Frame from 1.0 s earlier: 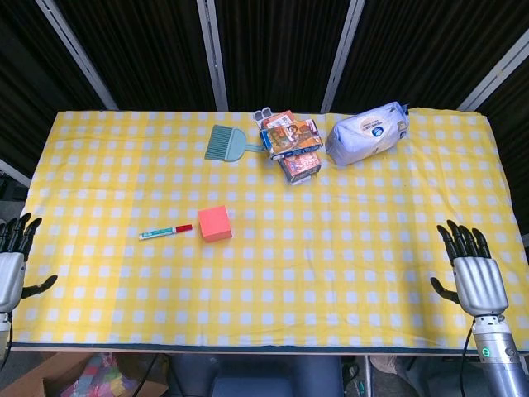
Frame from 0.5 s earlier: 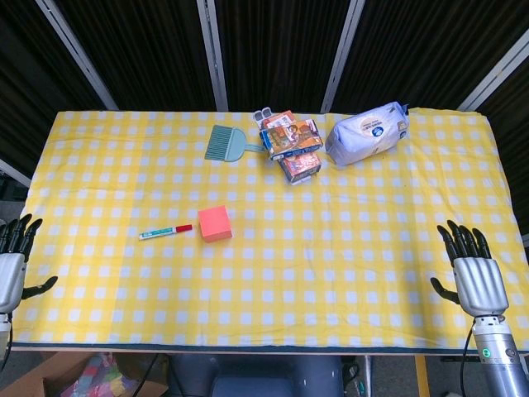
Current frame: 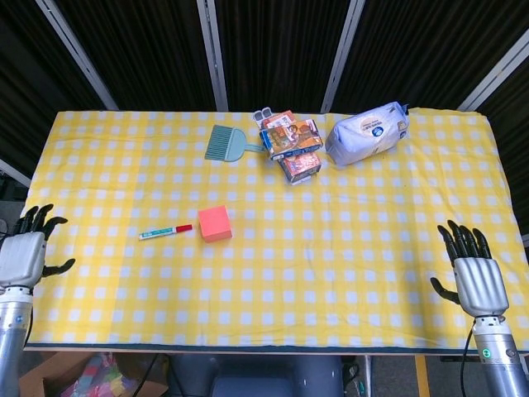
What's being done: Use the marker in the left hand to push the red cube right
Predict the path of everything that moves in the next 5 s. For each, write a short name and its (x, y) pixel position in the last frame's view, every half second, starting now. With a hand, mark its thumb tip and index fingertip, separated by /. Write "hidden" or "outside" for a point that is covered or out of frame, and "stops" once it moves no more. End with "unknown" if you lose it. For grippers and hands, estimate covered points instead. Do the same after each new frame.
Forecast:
green marker with red cap: (165, 232) (165, 232) (165, 232) (165, 232) (165, 230) (161, 226) (177, 224) (202, 226) (209, 227) (224, 229) (244, 231)
red cube: (215, 224) (215, 224) (215, 224) (215, 224) (215, 224) (216, 224) (221, 224) (242, 228) (250, 230) (264, 232) (287, 236)
left robot hand: (74, 260)/(67, 221) (119, 236)/(116, 221) (143, 235)/(142, 221) (156, 236)/(156, 224) (158, 234)/(157, 226) (154, 230)/(154, 222) (171, 228)/(171, 220) (196, 230)/(197, 222) (202, 231)/(202, 224) (217, 233)/(218, 225) (237, 235)/(239, 226)

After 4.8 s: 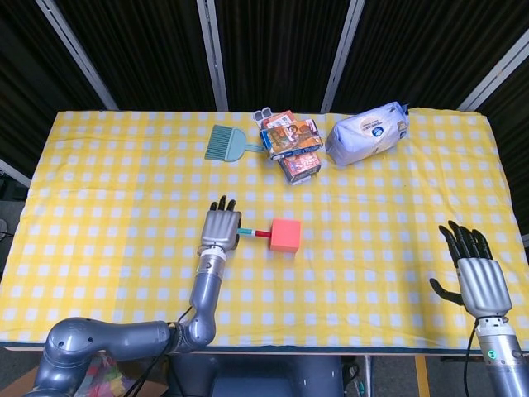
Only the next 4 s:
green marker with red cap: (245, 232) (243, 231) (261, 234) (281, 241) (259, 227) (188, 221) (173, 231) (160, 240) (160, 240)
red cube: (285, 236) (290, 237) (303, 240) (322, 246) stops
left robot hand: (237, 235)/(239, 227) (236, 234)/(238, 226) (253, 237)/(255, 229) (273, 243)/(275, 236) (251, 231)/(254, 223) (180, 225)/(181, 218) (162, 236)/(163, 215) (142, 243)/(141, 207) (116, 238)/(111, 186)

